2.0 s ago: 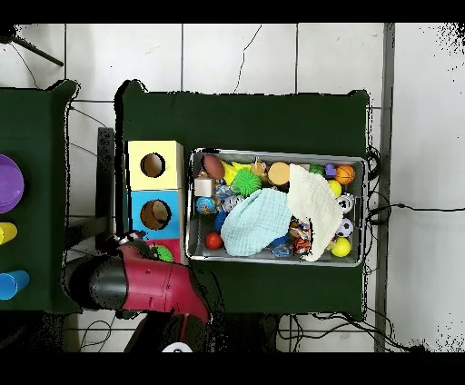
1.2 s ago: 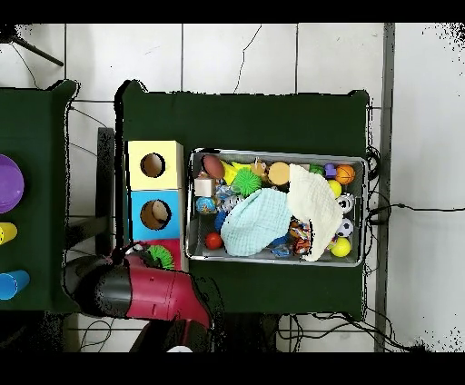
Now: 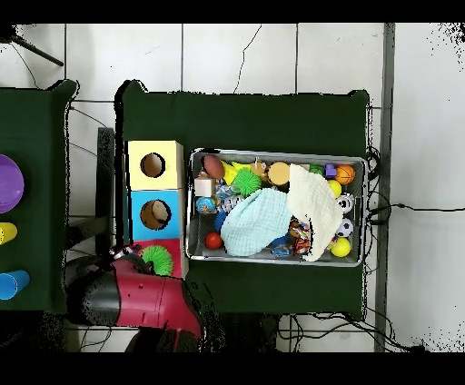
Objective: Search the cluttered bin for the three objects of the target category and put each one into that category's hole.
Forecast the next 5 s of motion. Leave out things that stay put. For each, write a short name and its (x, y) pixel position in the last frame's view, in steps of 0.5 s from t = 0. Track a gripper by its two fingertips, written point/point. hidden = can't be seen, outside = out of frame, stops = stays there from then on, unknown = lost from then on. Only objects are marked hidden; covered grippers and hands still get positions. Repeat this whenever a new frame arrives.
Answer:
green spiky ball: (158, 261) (160, 260) (159, 260) (158, 260) (155, 260) (154, 260) (149, 266) (127, 286) (118, 290) (135, 274) (163, 259)
gripper: (143, 248)/(153, 261) (158, 251)/(167, 264) (171, 252)/(180, 265) (162, 253)/(171, 265) (149, 253)/(159, 265) (155, 259)/(155, 259) (155, 262)/(155, 262) (128, 293)/(128, 293) (119, 289)/(119, 289) (142, 273)/(142, 273) (175, 258)/(175, 258)

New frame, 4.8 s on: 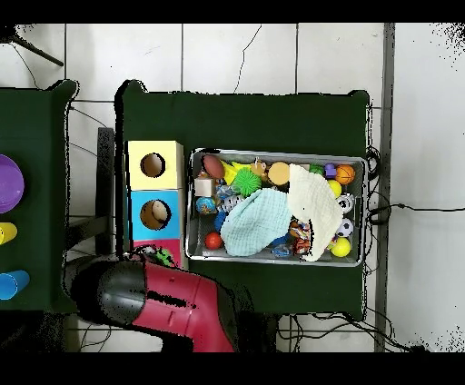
green spiky ball: (158, 263) (174, 251) (189, 239) (202, 231) (208, 228) stops
gripper: (167, 263)/(167, 263) (182, 251)/(182, 251) (191, 236)/(191, 236) (205, 229)/(205, 229) (212, 224)/(212, 224) (211, 223)/(211, 223) (213, 226)/(213, 226) (213, 224)/(213, 224) (209, 216)/(218, 229) (207, 216)/(216, 229) (207, 213)/(216, 226)

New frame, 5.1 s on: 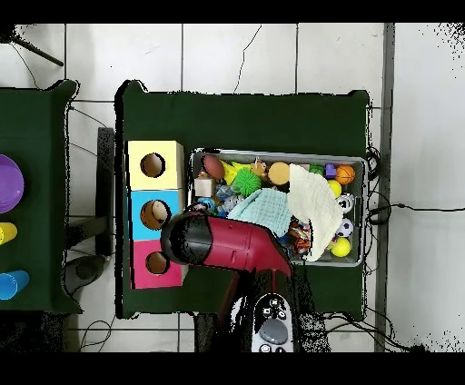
gripper: (208, 212)/(217, 224) (225, 208)/(233, 221) (234, 210)/(242, 223) (231, 210)/(240, 222) (233, 203)/(243, 216) (247, 201)/(257, 214) (252, 200)/(262, 213) (244, 193)/(255, 204) (244, 182)/(254, 194) (251, 184)/(261, 196) (254, 187)/(264, 198)

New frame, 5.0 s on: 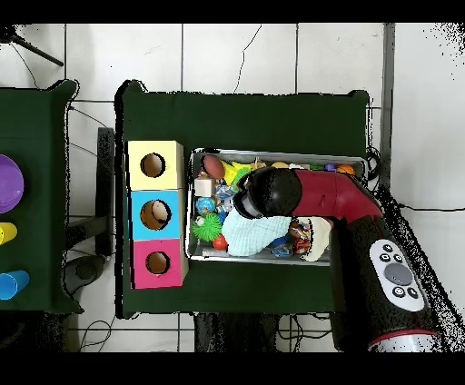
gripper: (254, 186)/(264, 198) (251, 189)/(261, 200) (249, 192)/(259, 203) (246, 196)/(256, 207) (239, 197)/(250, 208) (228, 205)/(239, 215) (225, 208)/(236, 218) (230, 199)/(242, 209) (221, 195)/(234, 204) (206, 196)/(219, 206) (201, 193)/(213, 202)

